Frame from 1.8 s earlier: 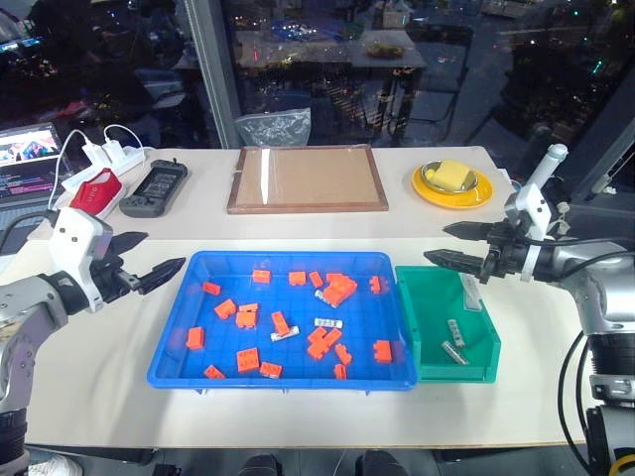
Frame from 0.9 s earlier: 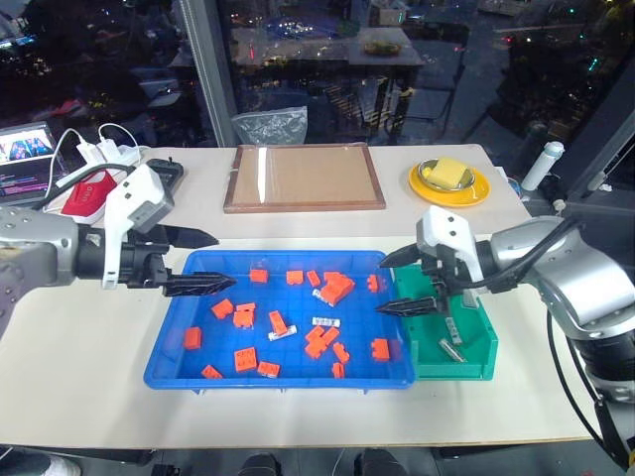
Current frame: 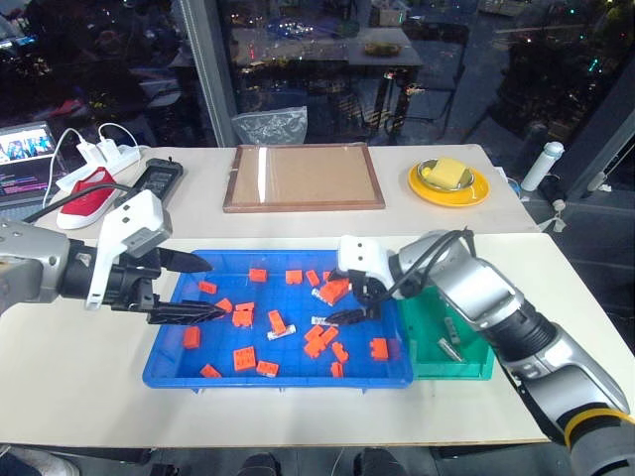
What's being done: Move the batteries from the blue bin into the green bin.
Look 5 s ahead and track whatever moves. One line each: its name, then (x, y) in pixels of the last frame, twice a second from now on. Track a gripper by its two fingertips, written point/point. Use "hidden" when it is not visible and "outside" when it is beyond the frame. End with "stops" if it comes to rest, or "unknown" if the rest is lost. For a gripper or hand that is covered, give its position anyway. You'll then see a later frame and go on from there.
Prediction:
large orange block: (336, 289) (334, 288) (332, 292) (353, 309) (353, 314) (354, 315) (354, 315) (353, 315) (352, 315) (357, 316) (358, 316)
silver battery: (322, 297) (319, 297) (313, 296) (313, 296) (313, 296) (315, 295) (315, 295) (313, 295) (309, 283) (395, 255) (436, 285)
left gripper: (213, 269)/(226, 312) (226, 268)/(240, 311) (224, 265)/(241, 308) (236, 265)/(249, 309) (238, 268)/(250, 312) (235, 268)/(248, 313) (229, 261)/(243, 306) (228, 257)/(242, 301) (233, 255)/(247, 300) (265, 240)/(277, 284) (278, 237)/(288, 279)
right gripper: (323, 279)/(325, 319) (328, 261)/(332, 297) (325, 279)/(330, 301) (347, 297)/(355, 318) (329, 272)/(341, 308) (316, 248)/(316, 287) (306, 258)/(303, 295) (305, 281)/(305, 303) (304, 279)/(302, 287) (392, 250)/(389, 260) (434, 281)/(430, 290)

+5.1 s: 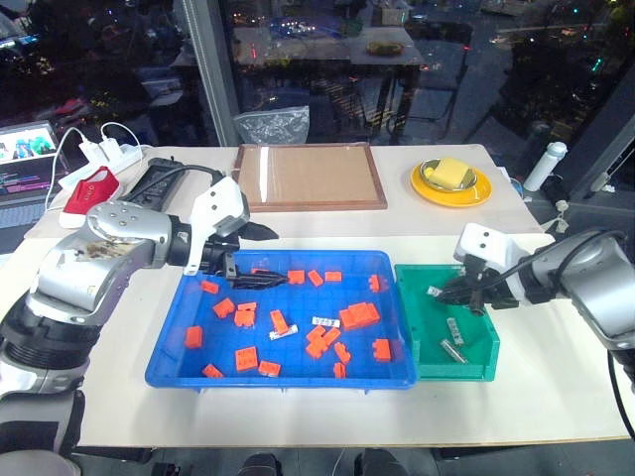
silver battery: (440, 295) (429, 310) (426, 310) hidden hidden hidden hidden (428, 311) (427, 310) (431, 308) (435, 307)
silver battery: (325, 322) (325, 322) (324, 322) (323, 319) (323, 313) (344, 299) (378, 275) (412, 250) hidden hidden hidden
left gripper: (279, 237)/(289, 279) (279, 228)/(289, 272) (218, 251)/(229, 296) (203, 258)/(215, 303) (207, 257)/(218, 303) (204, 267)/(215, 312) (196, 277)/(205, 322) (187, 286)/(195, 333) (186, 282)/(194, 330) (186, 276)/(195, 324) (186, 270)/(197, 318)
right gripper: (439, 291)/(435, 298) (446, 269)/(432, 304) (351, 276)/(346, 315) (325, 291)/(322, 321) (322, 305)/(321, 318) (342, 295)/(341, 304) (378, 270)/(374, 280) (413, 246)/(408, 257) (432, 240)/(426, 255) (428, 230)/(420, 255) (424, 220)/(414, 254)

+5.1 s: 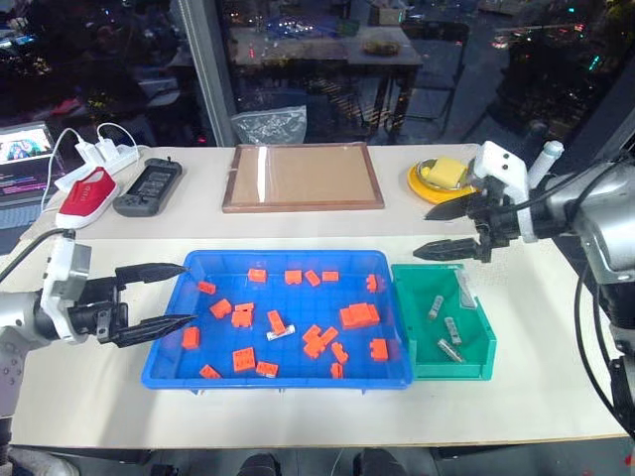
silver battery: (281, 332) (281, 332) (281, 332) (277, 333) (277, 333) (277, 333) (275, 332) (258, 354) (252, 357) (258, 354) (262, 351)
narrow orange block: (276, 322) (276, 322) (278, 322) (273, 322) (273, 322) (273, 322) (274, 321) (284, 330) (286, 335) (291, 338) (298, 340)
small orange block: (267, 369) (267, 369) (267, 369) (263, 370) (263, 370) (263, 370) (261, 370) (257, 374) (253, 378) stops
left gripper: (187, 269)/(197, 316) (188, 262)/(199, 309) (189, 271)/(199, 319) (195, 282)/(199, 332) (196, 280)/(200, 331) (196, 277)/(201, 328) (193, 271)/(199, 321) (193, 271)/(199, 321) (193, 271)/(199, 321) (195, 274)/(201, 325) (196, 280)/(202, 331)
right gripper: (424, 218)/(413, 254) (368, 260)/(369, 300) (339, 289)/(345, 331) (335, 309)/(343, 354) (291, 299)/(289, 342) (274, 304)/(266, 333) (270, 311)/(265, 323) (275, 309)/(272, 314) (296, 283)/(291, 292) (278, 300)/(272, 318) (266, 325)/(263, 342)

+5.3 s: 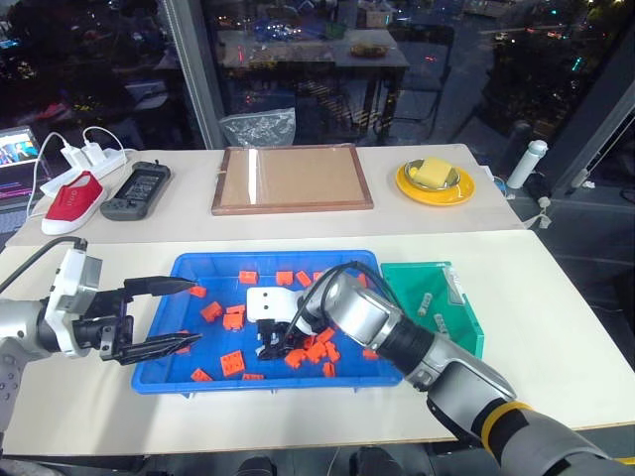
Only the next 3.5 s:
silver battery: (425, 304) (426, 304) (431, 305) (432, 305) (432, 305) (434, 306) stops
silver battery: (265, 349) (269, 337) (314, 288) (396, 271) (420, 278) (417, 289) (415, 296) (416, 297)
left gripper: (196, 284)/(202, 335) (197, 281)/(203, 333) (197, 274)/(202, 325) (203, 273)/(205, 322) (205, 270)/(208, 319) (204, 268)/(208, 316) (195, 257)/(207, 300) (185, 242)/(205, 279)
right gripper: (259, 339)/(258, 357) (267, 332)/(265, 342) (312, 282)/(310, 293) (395, 265)/(391, 276) (420, 273)/(416, 283) (423, 243)/(414, 270) (431, 219)/(414, 253) (440, 218)/(420, 245)

